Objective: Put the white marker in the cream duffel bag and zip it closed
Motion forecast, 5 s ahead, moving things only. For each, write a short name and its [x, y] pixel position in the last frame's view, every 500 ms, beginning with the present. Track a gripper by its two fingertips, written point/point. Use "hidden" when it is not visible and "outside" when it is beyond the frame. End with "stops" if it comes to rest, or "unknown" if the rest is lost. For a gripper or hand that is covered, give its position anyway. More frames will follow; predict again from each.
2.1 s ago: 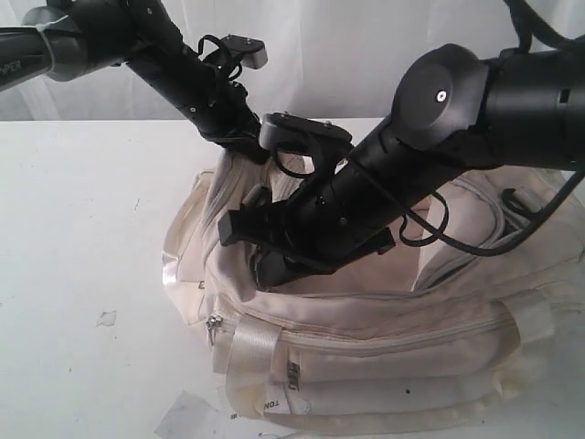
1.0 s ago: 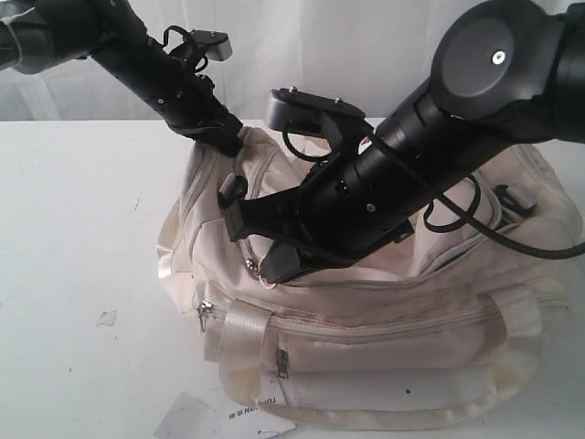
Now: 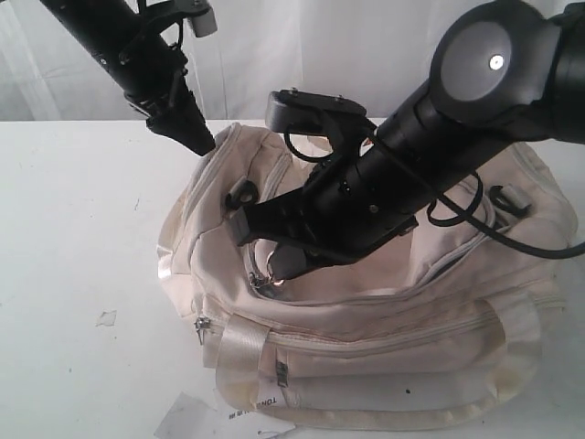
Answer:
robot's left gripper: [200, 123]/[212, 150] [213, 168]/[216, 191] [215, 199]/[243, 201] [185, 207]/[222, 212] [209, 209]/[248, 205] [223, 237]/[229, 237] [225, 235]/[231, 235] [217, 234]/[223, 234] [208, 180]/[220, 182] [198, 143]/[239, 151] [234, 214]/[233, 240]
robot's right gripper: [276, 270]/[278, 270] [297, 271]/[298, 270] [298, 270]/[300, 270] [294, 259]/[296, 258] [292, 254]/[294, 254] [292, 243]/[294, 243] [311, 290]/[312, 290] [348, 313]/[350, 312] [343, 297]/[344, 296] [343, 295]/[345, 295] [356, 285]/[358, 284]

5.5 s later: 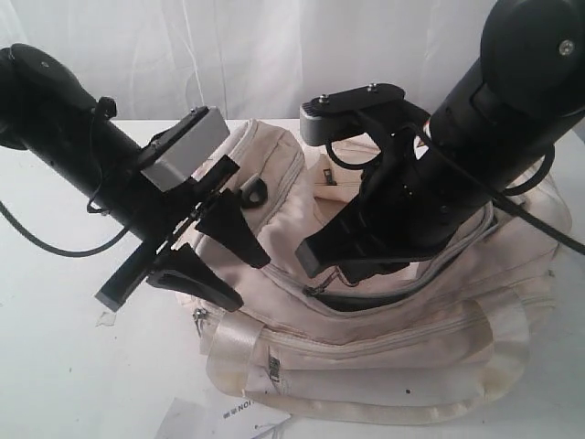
cream duffel bag: [365, 257] [365, 257] [365, 256] [366, 254] [367, 251] [367, 251] [367, 251] [368, 249] [364, 247] [348, 244] [334, 243]
robot's left gripper: [263, 266]/[233, 315] [298, 259]/[279, 307] [290, 274]/[286, 284] [277, 264]/[274, 274] [272, 250]/[270, 259] [349, 207]/[338, 267] [395, 241]/[389, 306] [380, 260]/[382, 270] [370, 248]/[372, 258] [316, 249]/[318, 257] [310, 257]/[312, 266]
robot's right gripper: [348, 273]/[350, 272] [347, 273]/[349, 272] [345, 271]/[347, 270] [430, 265]/[431, 264] [433, 233]/[434, 232] [424, 221]/[425, 220] [446, 220]/[447, 219] [451, 220]/[453, 219] [494, 211]/[495, 210] [494, 204]/[496, 203] [452, 190]/[454, 189]

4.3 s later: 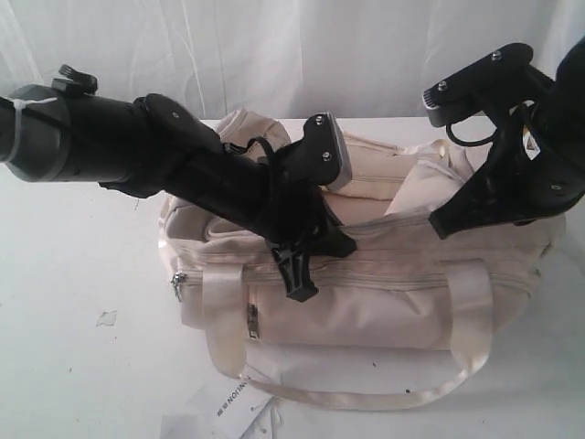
cream duffel bag: [358, 244] [334, 243] [335, 243] [335, 243] [335, 243] [335, 243] [335, 243] [335, 243] [341, 242] stops
robot's left gripper: [346, 240]/[349, 250] [309, 255]/[311, 264] [309, 244]/[314, 270] [375, 209]/[389, 258] [412, 223]/[429, 266] [425, 241]/[428, 249] [423, 245]/[427, 253] [424, 241]/[427, 249] [448, 206]/[469, 254] [453, 225]/[457, 233] [449, 224]/[453, 233]
robot's right gripper: [499, 208]/[501, 208] [466, 189]/[467, 189] [452, 191]/[453, 190] [460, 191]/[462, 190] [455, 200]/[457, 200] [465, 198]/[466, 197] [479, 183]/[480, 182] [479, 169]/[480, 169] [478, 161]/[480, 161] [482, 168]/[483, 168] [472, 146]/[473, 146]

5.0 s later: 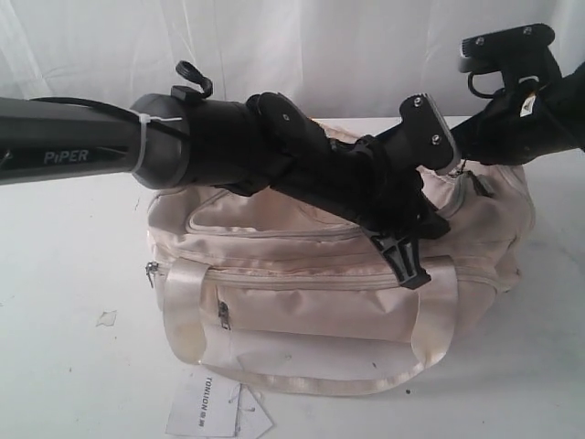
robot's left gripper: [449, 224]/[453, 233] [439, 237]/[443, 245] [439, 239]/[443, 247] [438, 248]/[442, 257] [438, 250]/[442, 258] [439, 256]/[443, 264] [435, 234]/[458, 275] [446, 194]/[472, 241] [403, 169]/[405, 172] [237, 131]/[240, 132] [65, 145]/[68, 145]
robot's right gripper: [472, 146]/[473, 146] [463, 122]/[464, 122] [466, 129]/[467, 129] [474, 154]/[475, 154] [473, 157]/[474, 157] [466, 159]/[481, 156] [459, 160]/[488, 155] [462, 148]/[495, 143] [503, 134]/[504, 134] [583, 143]/[583, 143] outside

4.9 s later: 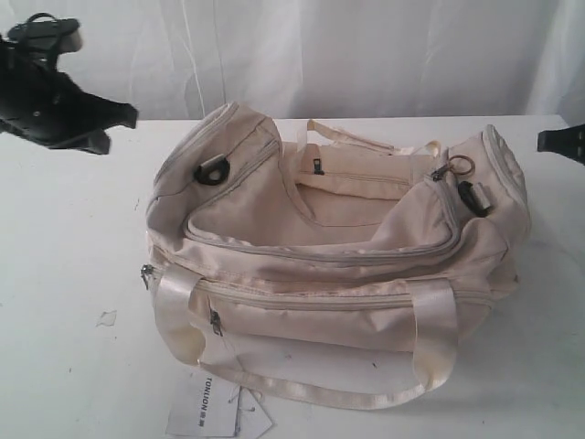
robot's left gripper: [103, 141]/[106, 141] outside outside outside outside outside outside outside outside outside outside

